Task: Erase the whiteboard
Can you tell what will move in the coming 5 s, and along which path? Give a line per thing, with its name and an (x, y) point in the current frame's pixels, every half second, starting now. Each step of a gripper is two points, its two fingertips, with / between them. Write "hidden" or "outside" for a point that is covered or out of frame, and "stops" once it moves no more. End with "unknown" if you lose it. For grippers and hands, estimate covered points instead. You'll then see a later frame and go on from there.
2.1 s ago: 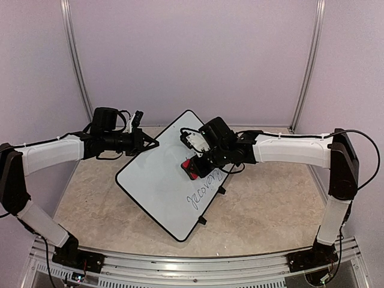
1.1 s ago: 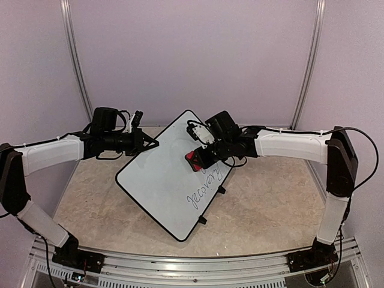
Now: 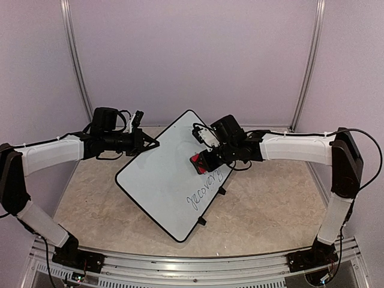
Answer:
red and black eraser: (199, 164) (202, 168) (201, 160) (203, 163) (206, 169) (209, 183) (194, 200) (191, 199) (191, 202) (205, 212) (206, 204)
robot's right gripper: (197, 163)/(201, 161) (197, 164)/(201, 162) (198, 158)/(202, 156) (212, 181)/(216, 179) (204, 168)/(207, 167) (210, 180)/(213, 178) (193, 200)/(196, 196) (200, 204)/(203, 200) (188, 201)/(191, 196) (203, 211)/(205, 207) (208, 214)/(211, 210)

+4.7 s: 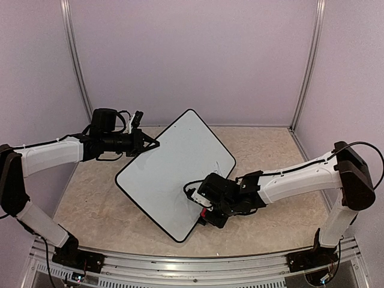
red and black eraser: (210, 217) (204, 196) (205, 195) (209, 203) (199, 196) (208, 204) (211, 204) (211, 198) (210, 189) (208, 179) (207, 170)
robot's right gripper: (208, 216)/(211, 212) (200, 198)/(203, 194) (200, 194)/(203, 190) (208, 207)/(211, 204) (194, 194)/(197, 190) (210, 210)/(213, 206) (204, 192)/(207, 189) (210, 200)/(213, 197) (204, 184)/(207, 182) (210, 191)/(213, 188) (205, 170)/(208, 167)

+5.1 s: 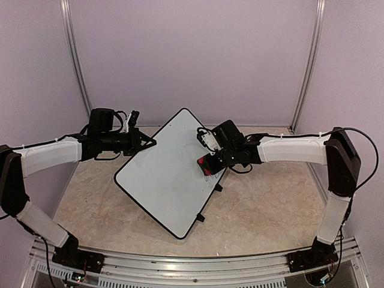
red and black eraser: (206, 166) (209, 181) (214, 181) (211, 179) (218, 177) (218, 180) (213, 189) (215, 178) (215, 188) (216, 185) (217, 178)
robot's right gripper: (203, 166)/(207, 164) (207, 181)/(210, 179) (212, 179)/(216, 177) (208, 179)/(212, 177) (209, 182)/(213, 181) (212, 178)/(215, 177) (209, 191)/(213, 190) (213, 171)/(217, 171) (213, 189)/(217, 189) (214, 187)/(217, 187) (214, 171)/(217, 171)

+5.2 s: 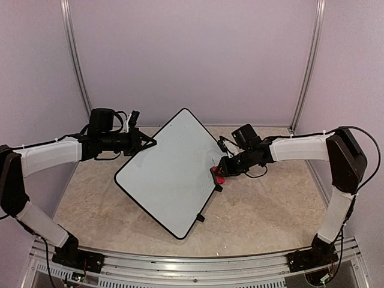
red and black eraser: (218, 175) (217, 180) (218, 184) (221, 187) (221, 185) (222, 183) (219, 168) (218, 163) (217, 168) (220, 172) (225, 178)
robot's right gripper: (216, 174)/(219, 174) (216, 184)/(220, 182) (215, 181)/(219, 180) (218, 186)/(221, 184) (213, 179)/(216, 177) (219, 181)/(222, 180) (220, 172)/(223, 170) (212, 154)/(215, 153) (216, 172)/(219, 171) (212, 161)/(215, 160) (223, 178)/(226, 177)

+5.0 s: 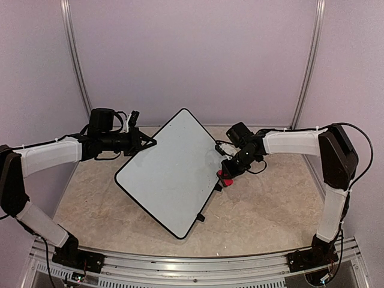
red and black eraser: (225, 178) (226, 182) (223, 181) (227, 180) (226, 171) (227, 160) (239, 161) (250, 163) (251, 166) (249, 161) (240, 159)
robot's right gripper: (222, 177)/(225, 176) (224, 181)/(227, 179) (221, 180)/(224, 178) (227, 178)/(230, 176) (224, 169)/(227, 168) (225, 158)/(228, 156) (242, 148)/(245, 147) (248, 161)/(252, 160) (246, 164)/(255, 163) (235, 157)/(254, 158) (224, 153)/(241, 157)

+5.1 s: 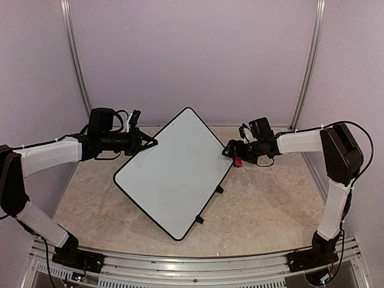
red and black eraser: (237, 159) (238, 157) (239, 149) (243, 163) (243, 163) (243, 162) (239, 163) (236, 164) (236, 164) (236, 164) hidden
robot's right gripper: (223, 153)/(240, 158) (225, 151)/(241, 157) (228, 137)/(244, 143) (226, 149)/(241, 156) (228, 155)/(245, 159) (229, 159)/(246, 162) (223, 157)/(238, 161) (227, 168)/(241, 166) (219, 186)/(231, 179) (216, 194)/(225, 188) (217, 193)/(220, 190)

